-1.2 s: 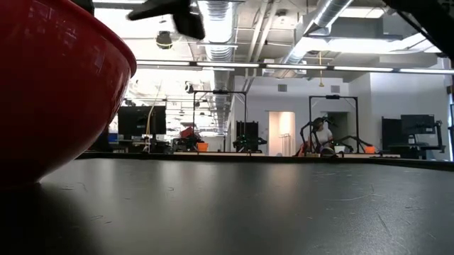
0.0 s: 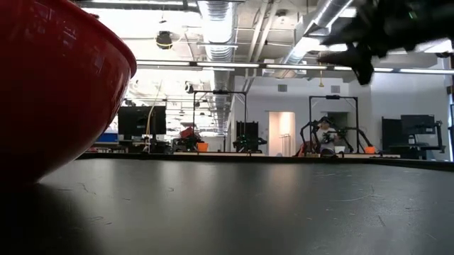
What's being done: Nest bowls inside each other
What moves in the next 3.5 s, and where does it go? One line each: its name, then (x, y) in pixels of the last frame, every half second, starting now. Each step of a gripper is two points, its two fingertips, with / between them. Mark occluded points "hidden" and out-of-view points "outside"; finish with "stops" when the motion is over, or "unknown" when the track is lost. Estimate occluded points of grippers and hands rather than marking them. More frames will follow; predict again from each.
right gripper: (318, 59)/(321, 43) (333, 80)/(334, 70) (347, 101)/(347, 96) (350, 105)/(350, 101) stops

